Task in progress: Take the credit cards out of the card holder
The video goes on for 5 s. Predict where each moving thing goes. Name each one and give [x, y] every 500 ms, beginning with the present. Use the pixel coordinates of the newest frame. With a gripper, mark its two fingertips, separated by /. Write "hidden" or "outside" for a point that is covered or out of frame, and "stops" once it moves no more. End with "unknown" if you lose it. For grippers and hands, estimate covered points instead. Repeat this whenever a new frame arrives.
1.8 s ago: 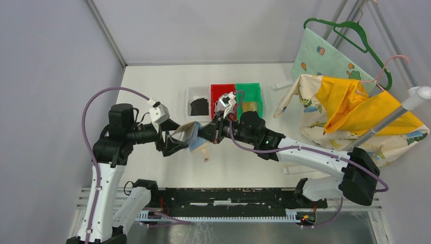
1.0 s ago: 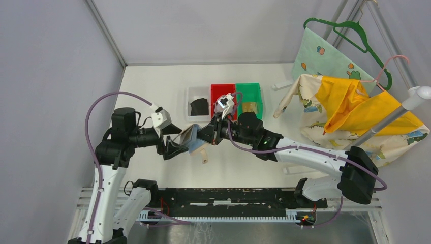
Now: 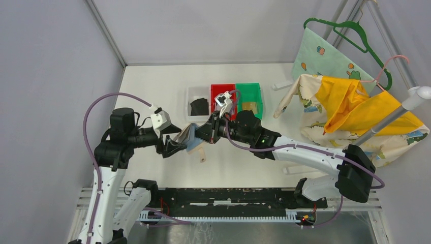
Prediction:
beige card holder with blue sleeves: [190, 138] [190, 137] [190, 138] [191, 144] [191, 145] [189, 143] [192, 148] [193, 152] [195, 155] [190, 151] [185, 156]
black card: hidden hidden hidden hidden hidden hidden [189, 154] [189, 154] [190, 161] [187, 160] [188, 165]
robot's left gripper: [182, 130]/[187, 145] [181, 129]/[186, 141] [181, 129]/[185, 141] [183, 138]/[184, 151] [181, 137]/[183, 149] [179, 132]/[182, 143] [175, 122]/[180, 132] [181, 131]/[184, 144] [186, 134]/[185, 156] [183, 136]/[183, 161] [181, 133]/[183, 160]
robot's right gripper: [191, 133]/[191, 132] [191, 131]/[191, 131] [191, 133]/[191, 133] [190, 141]/[190, 141] [191, 142]/[191, 141] [191, 140]/[191, 140] [190, 146]/[190, 146] [191, 149]/[191, 149] [192, 155]/[192, 154] [187, 154]/[187, 154] [183, 162]/[183, 162]

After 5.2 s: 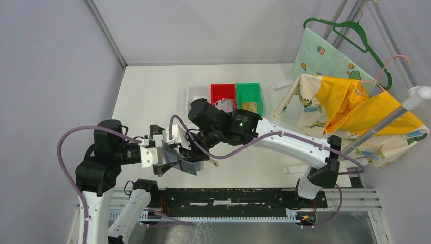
beige card holder with blue sleeves: [183, 159] [182, 156] [187, 155] [189, 147] [189, 138] [190, 142] [192, 146] [196, 141] [197, 133] [195, 125] [195, 125]
silver card with black stripe: [171, 156] [172, 155] hidden hidden [180, 135] [180, 139] [181, 142] [189, 137] [192, 128] [192, 122] [193, 121]
black card: [189, 167] [189, 166] [189, 161] [191, 151] [194, 142] [195, 147] [198, 151] [204, 148] [204, 141] [202, 132] [203, 134]
robot's left gripper: [179, 132]/[182, 159] [179, 136]/[182, 161] [180, 147]/[180, 155] [178, 140]/[178, 145] [181, 137]/[182, 141] [184, 146]/[185, 149] [185, 146]/[185, 152] [190, 142]/[190, 148] [191, 133]/[191, 135] [189, 127]/[190, 129] [190, 127]/[191, 129]
robot's right gripper: [185, 163]/[185, 162] [185, 159]/[185, 159] [189, 154]/[189, 153] [197, 144]/[202, 120] [191, 136]/[196, 114] [186, 148]/[184, 130] [184, 141]/[184, 141] [193, 137]/[193, 136] [195, 133]/[196, 122] [208, 122]/[210, 114] [198, 133]/[199, 129]

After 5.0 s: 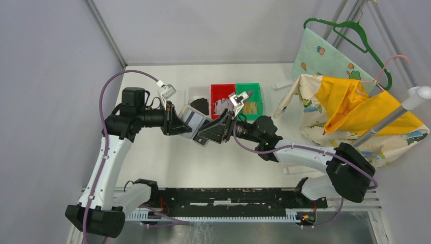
silver card with black stripe: [193, 121] [193, 121] [192, 122] [192, 124] [192, 125] [194, 127] [197, 129] [200, 131] [208, 131] [228, 120] [226, 104]
black card: [203, 134] [202, 135] [201, 136] [201, 137] [202, 137] [204, 137] [205, 138] [207, 138] [209, 133] [203, 128] [199, 124]
robot's left gripper: [190, 127]/[192, 129] [191, 129]/[192, 131] [191, 129]/[193, 133] [191, 132]/[191, 135] [190, 132]/[191, 138] [191, 134]/[191, 136] [191, 134]/[191, 136] [192, 134]/[192, 136] [192, 131]/[192, 133] [189, 127]/[190, 129] [185, 123]/[186, 126]
robot's right gripper: [198, 133]/[199, 129] [197, 134]/[197, 130] [193, 131]/[193, 130] [193, 132]/[193, 131] [193, 131]/[193, 131] [197, 133]/[197, 133] [196, 131]/[196, 130] [201, 133]/[201, 133] [210, 135]/[210, 135] [233, 123]/[233, 123] [227, 104]/[227, 104]

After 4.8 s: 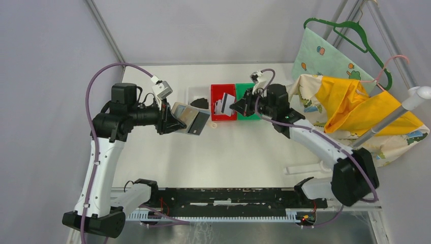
beige card holder with blue sleeves: [191, 119] [190, 120] [191, 120] [193, 115] [193, 99] [193, 99] [191, 110] [190, 121] [192, 141] [182, 145] [181, 141]
black card: [199, 123] [199, 125] [201, 125] [203, 119] [206, 101] [207, 100] [202, 109] [196, 119] [195, 140] [188, 141] [188, 137]
robot's left gripper: [185, 123]/[187, 125] [184, 124]/[186, 127] [187, 125]/[188, 128] [188, 119]/[189, 122] [189, 101]/[190, 104] [191, 103]/[191, 104] [190, 107]/[190, 109] [180, 104]/[189, 119] [185, 128]/[187, 143] [186, 140]/[186, 143] [187, 139]/[187, 139]
robot's right gripper: [231, 106]/[231, 106] [224, 103]/[224, 103] [222, 104]/[224, 104] [217, 89]/[231, 85] [221, 131]/[226, 122] [210, 124]/[209, 112] [208, 110]/[207, 108] [203, 122]/[203, 122] [204, 142]/[204, 142] [193, 143]/[193, 143] [195, 145]/[197, 131]

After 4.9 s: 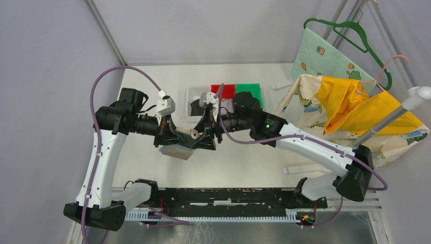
beige card holder with blue sleeves: [180, 144] [187, 129] [189, 125] [195, 133] [196, 137] [197, 139] [196, 128] [195, 119] [196, 120] stops
black card: [188, 140] [191, 124] [192, 117] [192, 128] [191, 133] [191, 134] [191, 124] [192, 115] [193, 116] [194, 117] [196, 119]
robot's left gripper: [187, 141]/[187, 141] [190, 123]/[190, 123] [190, 118]/[190, 119] [190, 128]/[191, 134] [190, 136]/[189, 142] [190, 137]/[190, 137] [190, 121]/[190, 121] [192, 114]/[192, 114] [193, 116]/[193, 116] [193, 120]/[194, 121] [194, 122]/[195, 123]
robot's right gripper: [192, 145]/[193, 132] [201, 135]/[200, 120] [197, 123]/[197, 123] [198, 131]/[198, 131] [199, 134]/[199, 134] [198, 136]/[197, 130] [209, 119]/[212, 110] [199, 128]/[200, 124] [197, 123]/[197, 121] stops

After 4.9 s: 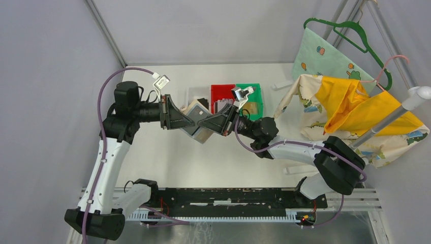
black card: [195, 119] [199, 123] [200, 123] [200, 120] [199, 121] [200, 122] [200, 125] [202, 126] [203, 128] [204, 131] [208, 136]
robot's left gripper: [194, 122]/[195, 123] [194, 122]/[194, 123] [195, 122]/[195, 122] [195, 120]/[195, 120] [194, 120]/[194, 120] [195, 120]/[195, 120] [195, 118]/[195, 118] [195, 116]/[195, 116] [193, 116]/[193, 116] [193, 117]/[193, 117] [192, 112]/[192, 112]
robot's right gripper: [198, 122]/[198, 122] [202, 126]/[202, 126] [203, 126]/[203, 126] [205, 126]/[204, 125] [205, 126]/[205, 126] [205, 126]/[205, 126] [204, 128]/[204, 128] [207, 130]/[207, 130] [209, 133]/[208, 132] [201, 126]/[201, 126] [210, 135]/[210, 135]

